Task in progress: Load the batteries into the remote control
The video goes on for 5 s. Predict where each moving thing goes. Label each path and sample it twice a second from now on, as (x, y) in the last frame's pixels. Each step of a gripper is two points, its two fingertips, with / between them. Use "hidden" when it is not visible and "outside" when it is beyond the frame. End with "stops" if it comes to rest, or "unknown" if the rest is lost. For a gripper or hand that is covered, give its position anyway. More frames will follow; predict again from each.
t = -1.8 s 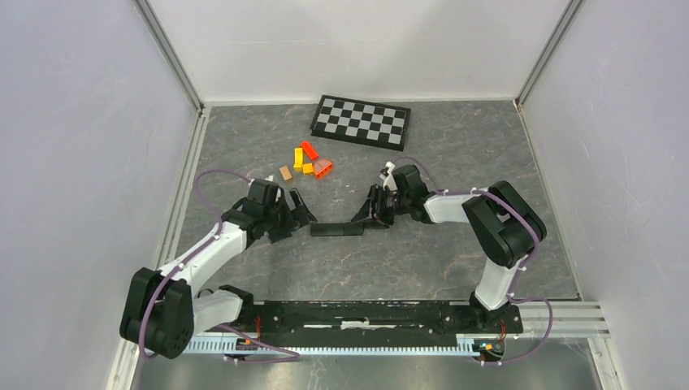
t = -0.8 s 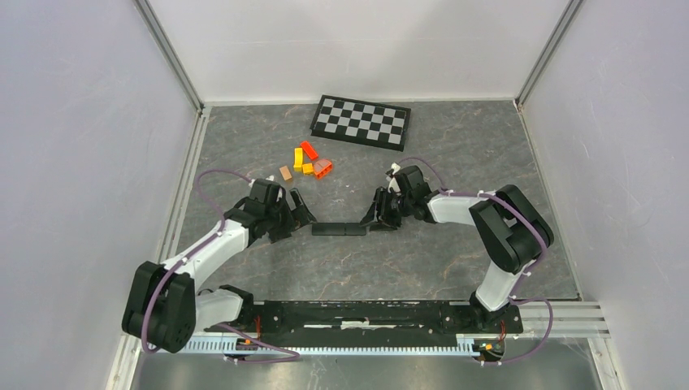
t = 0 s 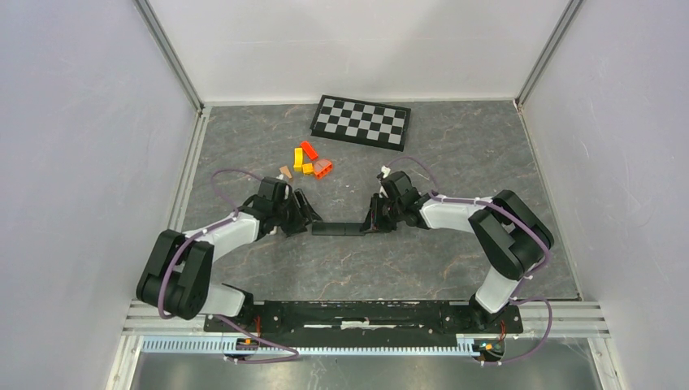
black remote control: (339, 228) (338, 227) (339, 226) (342, 227) (342, 227) (343, 226) (346, 221) (396, 226) (447, 231) (466, 231) (467, 231)
robot's left gripper: (307, 228)/(321, 220) (314, 226)/(320, 222) (316, 220)/(322, 217) (307, 227)/(326, 218) (277, 211)/(301, 198) (268, 200)/(293, 186) (271, 203)/(297, 190) (273, 207)/(299, 194) (277, 209)/(303, 197) (278, 212)/(304, 201) (261, 206)/(286, 194)
robot's right gripper: (362, 230)/(365, 230) (361, 230)/(363, 230) (359, 231)/(362, 231) (363, 221)/(383, 215) (347, 224)/(362, 201) (340, 235)/(343, 213) (340, 223)/(343, 214) (381, 221)/(389, 214) (443, 222)/(454, 221) (455, 221)/(479, 226) (444, 207)/(470, 212)

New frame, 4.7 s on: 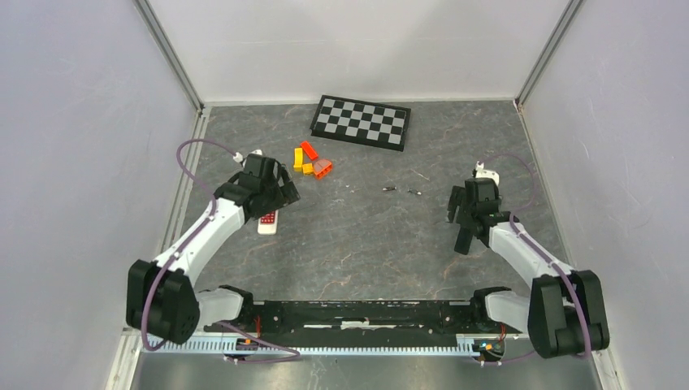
white remote with red keypad: (268, 218) (268, 218) (272, 214) (286, 214) (315, 217) (336, 215) (342, 206) (349, 198) (353, 194) (354, 199) (347, 213)
robot's left gripper: (269, 209)/(295, 197) (258, 210)/(284, 200) (263, 213)/(286, 204) (276, 213)/(297, 208) (300, 225)/(317, 222) (341, 208)/(352, 202) (355, 196)/(360, 189) (355, 195)/(358, 188) (352, 197)/(358, 186) (337, 201)/(354, 194) (339, 213)/(354, 207)
robot's right gripper: (452, 214)/(478, 220) (440, 205)/(466, 210) (435, 209)/(460, 213) (425, 216)/(446, 219) (394, 229)/(410, 227) (357, 224)/(371, 222) (346, 212)/(351, 210) (341, 211)/(345, 210) (341, 213)/(346, 210) (353, 215)/(365, 204) (351, 232)/(360, 217)

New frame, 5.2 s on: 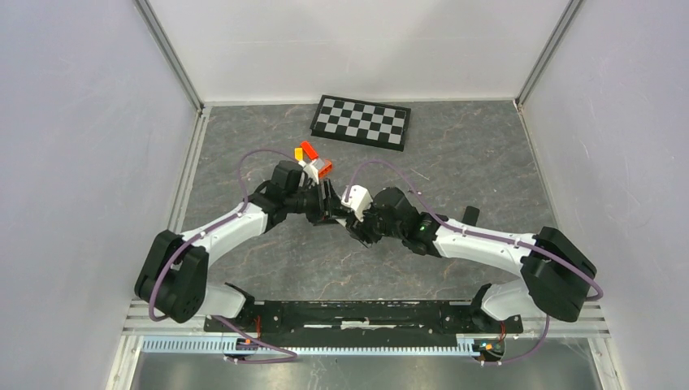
white remote with red keypad: (344, 218) (347, 213) (340, 197) (339, 194) (339, 192) (338, 191) (337, 192) (331, 190) (333, 195) stops
robot's left gripper: (343, 220)/(353, 216) (346, 224)/(349, 222) (339, 206)/(342, 205) (339, 200)/(340, 199) stops
robot's right gripper: (351, 233)/(360, 217) (350, 234)/(358, 217) (361, 212)/(382, 197) (357, 200)/(367, 198) (353, 198)/(354, 196) (352, 196)/(353, 195) (351, 197)/(351, 196) (344, 195)/(344, 195) (356, 198)/(357, 197) (353, 202)/(354, 200) (346, 196)/(346, 196)

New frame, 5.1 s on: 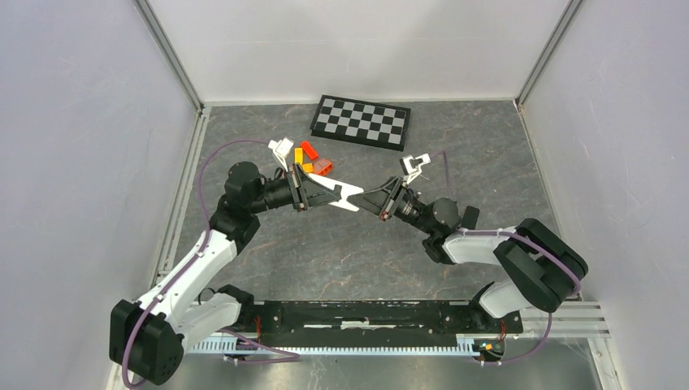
white remote with red keypad: (336, 192) (336, 199) (334, 193) (323, 195) stops
white battery cover: (353, 198) (354, 204) (360, 202) (364, 215) (372, 233) (380, 248) stops
robot's left gripper: (339, 195)/(340, 195) (337, 201)/(339, 200) (334, 195)/(336, 194) (325, 197)/(328, 196) (327, 204)/(330, 204) (327, 203)/(330, 203) (319, 196)/(322, 196) (320, 195)/(323, 196) (321, 201)/(324, 201) stops
robot's right gripper: (348, 198)/(347, 197) (351, 205)/(350, 205) (356, 201)/(356, 201) (357, 209)/(357, 209) (375, 242)/(376, 242) (382, 237)/(399, 236) (387, 188)/(403, 181) (383, 194)/(390, 180) (385, 192)/(388, 183) (385, 192)/(388, 185) (390, 190)/(390, 189)

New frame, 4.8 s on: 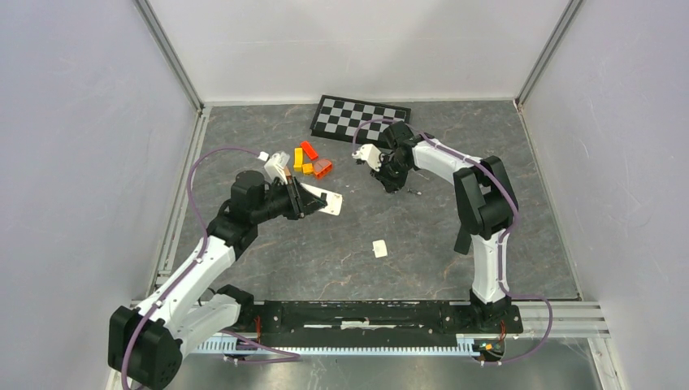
white remote with red keypad: (319, 198) (318, 197) (318, 196) (319, 188) (320, 184) (320, 183) (320, 183) (320, 184) (319, 184) (316, 182) (314, 180)
robot's left gripper: (323, 202)/(326, 202) (323, 198)/(326, 198) (322, 198)/(325, 197) (325, 189)/(327, 188) (326, 186)/(327, 185) (326, 185)/(327, 183) (327, 183)/(327, 182) (326, 183)/(327, 182) (326, 183)/(326, 182) (322, 181)/(322, 180) (322, 181)/(321, 180)
robot's right gripper: (389, 190)/(390, 189) (391, 194)/(391, 193) (390, 189)/(391, 188) (363, 182)/(364, 182) (347, 178)/(347, 178) (344, 172)/(344, 172) (339, 175)/(340, 175) (338, 179)/(339, 179) (338, 180)/(339, 180) (328, 173)/(334, 171) (325, 173)/(334, 170)

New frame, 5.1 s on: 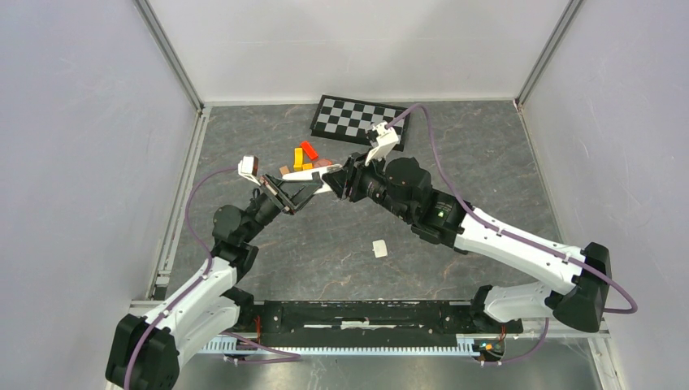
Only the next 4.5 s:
robot's right gripper: (325, 173)/(335, 169) (328, 169)/(337, 166) (341, 175)/(361, 173) (339, 176)/(350, 181) (337, 163)/(351, 164) (340, 165)/(350, 164) (339, 169)/(345, 169) (345, 168)/(358, 168) (325, 176)/(339, 183) (324, 166)/(330, 175)

